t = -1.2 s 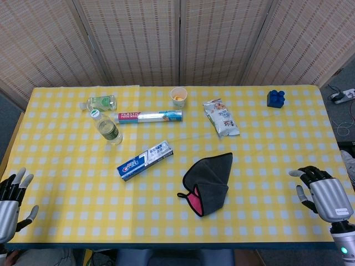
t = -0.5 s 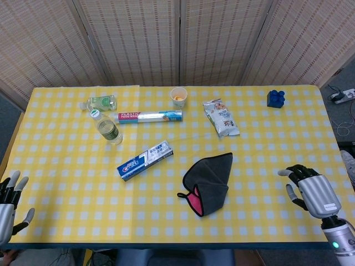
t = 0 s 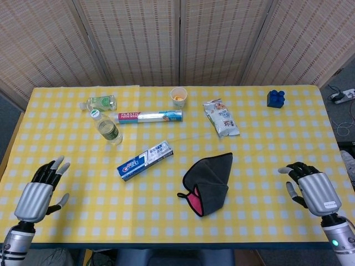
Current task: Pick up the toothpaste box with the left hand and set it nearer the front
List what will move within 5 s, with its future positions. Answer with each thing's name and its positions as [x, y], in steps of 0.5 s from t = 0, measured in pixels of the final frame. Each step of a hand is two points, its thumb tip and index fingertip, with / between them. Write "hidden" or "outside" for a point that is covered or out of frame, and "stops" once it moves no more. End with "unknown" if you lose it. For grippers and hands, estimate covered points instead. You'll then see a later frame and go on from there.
blue and white toothpaste box: [145, 161] [145, 161] [145, 161] [145, 161] [145, 161] [141, 158] [120, 154] [98, 154] [82, 156] [68, 160] [74, 165]
small white toothpaste tube: hidden hidden hidden hidden hidden hidden hidden [111, 150] [111, 148] [110, 152] [109, 157]
left robot hand: [68, 194]/[69, 163] [100, 190]/[106, 158] [119, 186]/[127, 156] [127, 183]/[134, 153] [130, 181]/[136, 151] [127, 177]/[131, 151] [105, 171]/[110, 147] [84, 170]/[92, 147] [67, 175]/[77, 152] [53, 180]/[64, 156] [57, 184]/[68, 160]
right robot hand: [288, 183]/[278, 170] [292, 182]/[282, 170] [297, 183]/[288, 170] [300, 183]/[291, 170] [303, 183]/[294, 170] [304, 183]/[295, 171] [302, 183]/[294, 172] [299, 183]/[291, 173] [296, 183]/[288, 173] [292, 183]/[284, 174] [290, 184]/[281, 175]

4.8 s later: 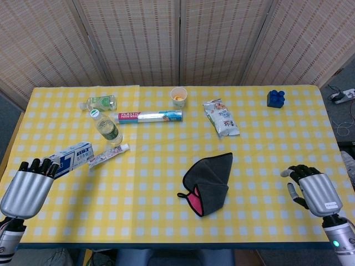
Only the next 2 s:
blue and white toothpaste box: [62, 163] [93, 169] [131, 183] [132, 189] [132, 188]
left robot hand: [46, 183]/[58, 158] [73, 185]/[84, 162] [108, 194]/[119, 173] [110, 199]/[126, 172] [85, 195]/[95, 164]

